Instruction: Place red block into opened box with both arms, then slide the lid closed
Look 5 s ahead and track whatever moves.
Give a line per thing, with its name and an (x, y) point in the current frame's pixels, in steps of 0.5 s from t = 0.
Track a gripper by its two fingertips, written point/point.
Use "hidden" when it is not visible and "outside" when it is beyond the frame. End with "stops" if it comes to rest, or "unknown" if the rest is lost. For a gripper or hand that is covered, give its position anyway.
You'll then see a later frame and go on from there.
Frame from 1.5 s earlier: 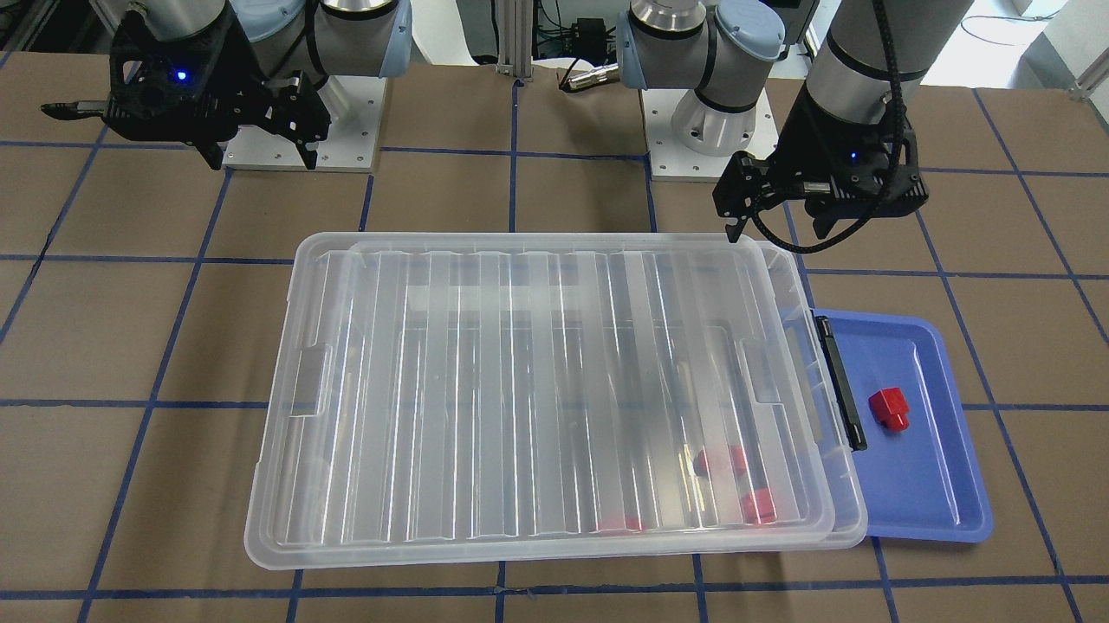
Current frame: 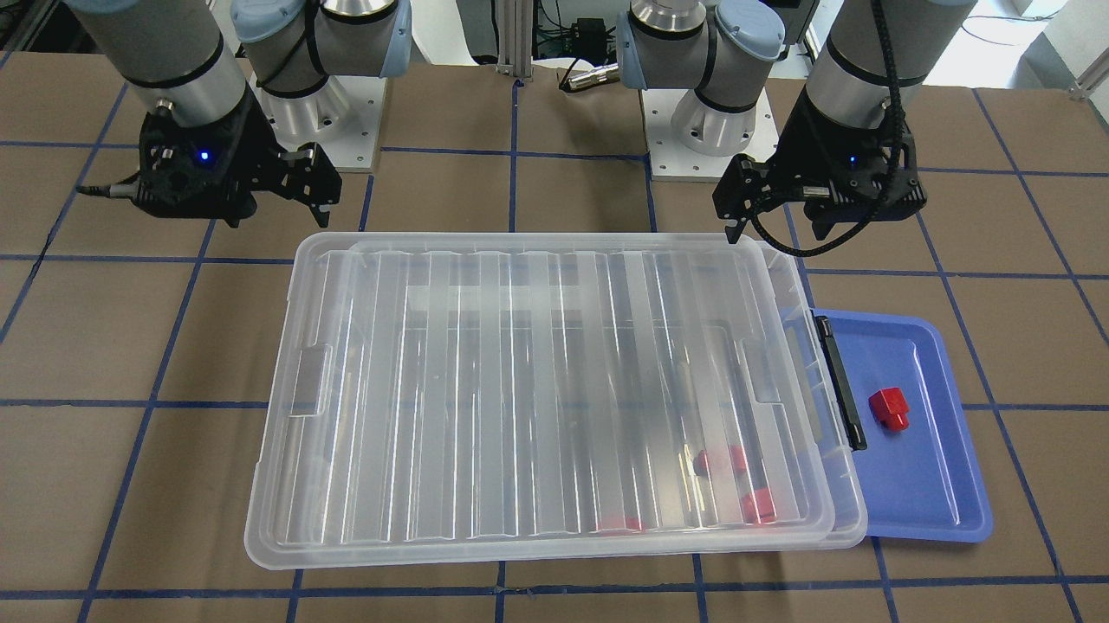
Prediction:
clear plastic lid: (535, 393) (535, 393) (535, 393) (533, 393) (529, 393) (526, 393) (509, 393) (487, 393) (464, 393) (440, 393) (416, 393)
robot's left gripper: (811, 235)/(732, 238) (809, 236)/(731, 239) (814, 237)/(735, 240) (837, 250)/(759, 252) (923, 283)/(848, 280) (965, 331)/(895, 327) (956, 362)/(892, 361) (943, 382)/(885, 383) (923, 392)/(867, 395) (913, 398)/(860, 403) (901, 403)/(870, 406)
robot's right gripper: (323, 222)/(241, 221) (320, 294)/(240, 293) (312, 332)/(233, 331) (295, 347)/(217, 344) (297, 347)/(221, 345) (291, 354)/(215, 352) (273, 354)/(196, 349) (254, 353)/(176, 346) (224, 355)/(146, 347) (200, 353)/(120, 345) (176, 352)/(95, 343)

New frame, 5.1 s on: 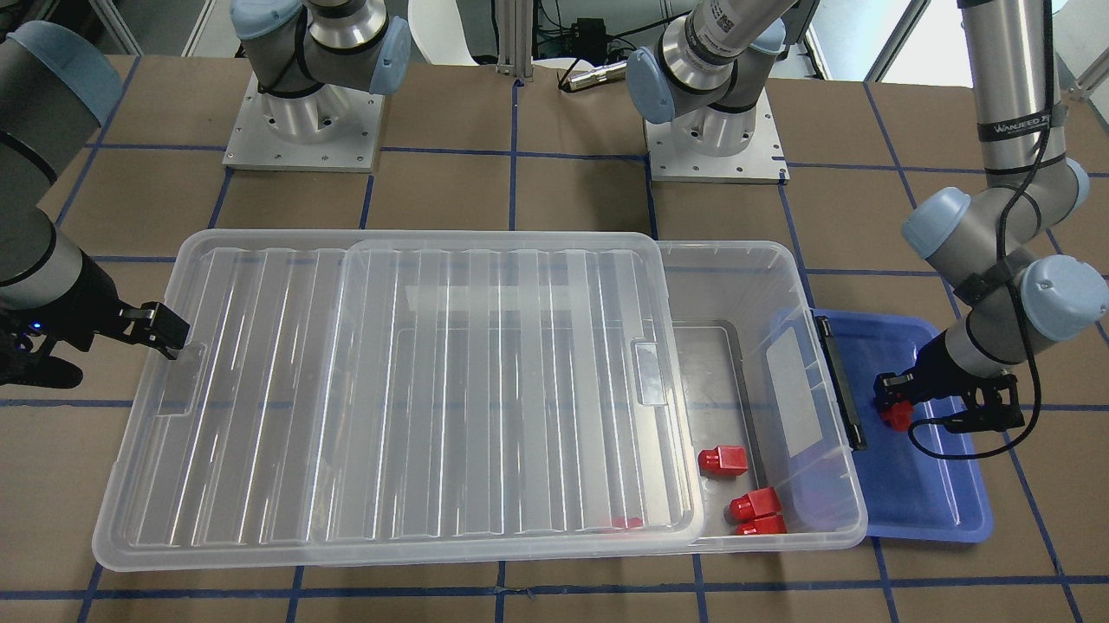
clear plastic lid: (409, 393) (390, 392) stops
red block: (896, 410) (922, 389) (891, 368) (823, 348) (777, 349) (742, 360) (719, 368) (711, 371) (704, 374) stops
robot's left gripper: (899, 404)/(877, 406) (917, 392)/(896, 394) (943, 343)/(920, 344) (853, 328)/(827, 329) (757, 336)/(731, 336) (734, 353)/(710, 353) (724, 361)/(701, 362) (717, 369)/(695, 370) (713, 371)/(691, 371) (714, 372)/(690, 372) (732, 371)/(681, 372)
robot's right gripper: (172, 352)/(91, 343) (152, 349)/(69, 342) (146, 344)/(62, 337) (129, 299)/(39, 292) (125, 207)/(30, 198) (134, 193)/(39, 185) stops

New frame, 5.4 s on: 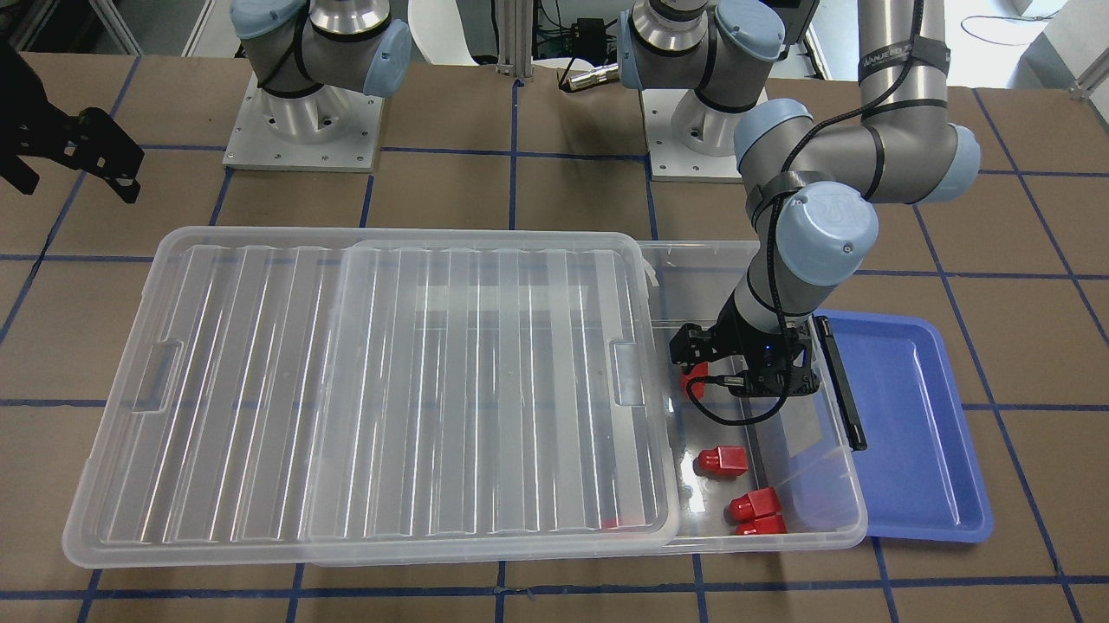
clear plastic lid: (383, 391) (383, 391) (383, 391) (383, 391) (383, 391) (383, 391) (383, 391) (387, 391) (411, 392) (439, 394) (470, 394)
robot's left gripper: (750, 366)/(686, 368) (782, 325)/(708, 327) (793, 268)/(709, 268) (806, 257)/(721, 258) (809, 267)/(726, 269) stops
robot's right gripper: (131, 196)/(37, 186) (134, 197)/(40, 187) (134, 212)/(43, 203) (119, 266)/(33, 257) (106, 314)/(21, 305) (112, 340)/(28, 333) (117, 347)/(35, 341) (125, 350)/(44, 343) (141, 351)/(60, 344) (170, 354)/(89, 345) (210, 358)/(129, 349)

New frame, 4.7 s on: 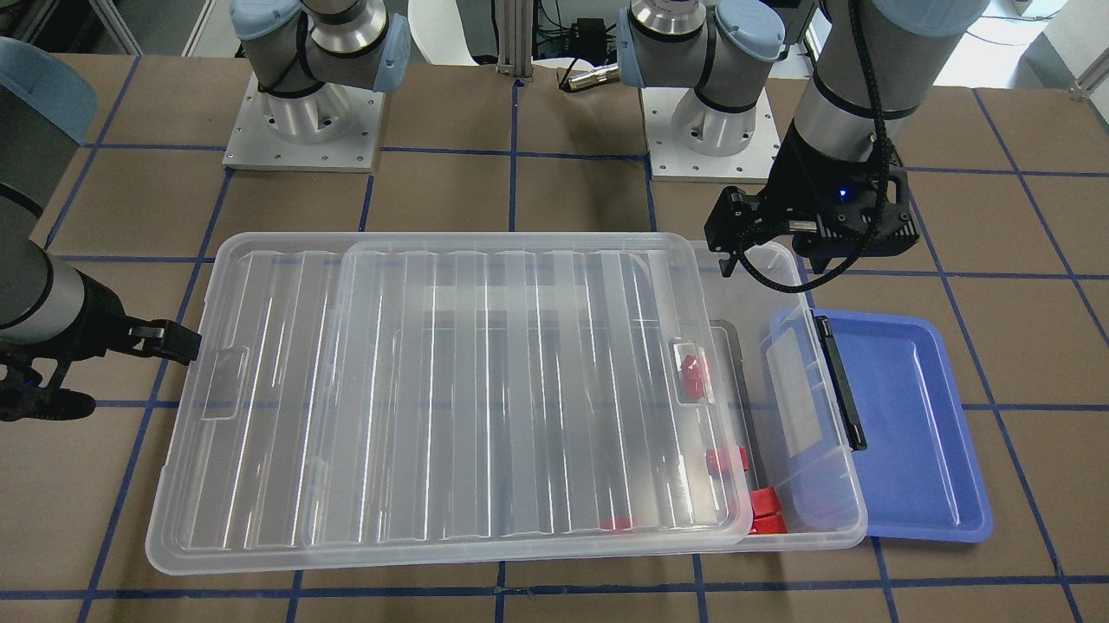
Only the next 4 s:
clear plastic lid: (452, 395) (485, 394) (518, 393) (530, 393) (536, 393) stops
robot's right gripper: (188, 356)/(108, 347) (230, 359)/(149, 351) (260, 361)/(181, 353) (269, 361)/(191, 353) (278, 360)/(200, 354) (275, 356)/(195, 350) (256, 270)/(168, 263) (268, 185)/(175, 179) (286, 188)/(196, 180)

